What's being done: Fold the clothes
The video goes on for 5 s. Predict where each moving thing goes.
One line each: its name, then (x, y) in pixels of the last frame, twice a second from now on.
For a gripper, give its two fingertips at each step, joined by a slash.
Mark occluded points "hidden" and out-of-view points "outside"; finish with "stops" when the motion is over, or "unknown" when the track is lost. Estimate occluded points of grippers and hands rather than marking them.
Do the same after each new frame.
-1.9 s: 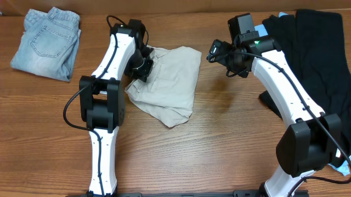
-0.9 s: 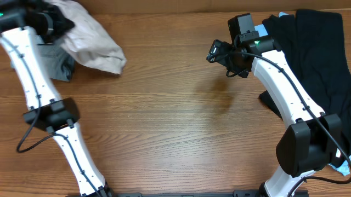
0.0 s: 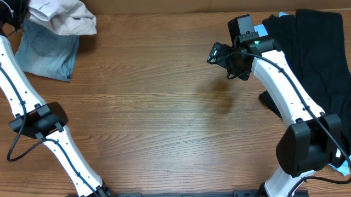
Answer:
beige folded shorts: (61, 17) (48, 14) (44, 32) (41, 47) stops
robot's left gripper: outside outside (35, 57)/(43, 41) (26, 60)/(43, 44) (25, 31)/(48, 19) (37, 46)/(58, 34) outside (46, 3)/outside stops
robot's right gripper: (211, 60)/(234, 71) (211, 59)/(234, 71) (211, 60)/(234, 71) (211, 60)/(235, 71) (211, 61)/(235, 70) (212, 63)/(237, 71) (242, 32)/(278, 38) (262, 45)/(302, 52) (272, 30)/(313, 39) (264, 66)/(299, 69) (248, 106)/(276, 104)

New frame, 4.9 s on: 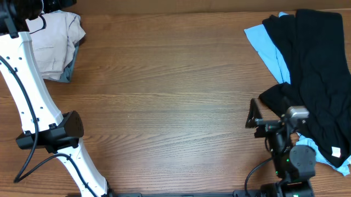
robot's left gripper: (47, 4)/outside (47, 4)/outside (47, 4)/outside (47, 4)/outside (53, 5)/outside (103, 48)/(135, 48) (100, 81)/(131, 80) (90, 111)/(118, 107) (83, 121)/(110, 115) stops
robot's right gripper: (251, 101)/(281, 100) (242, 114)/(269, 110) stops

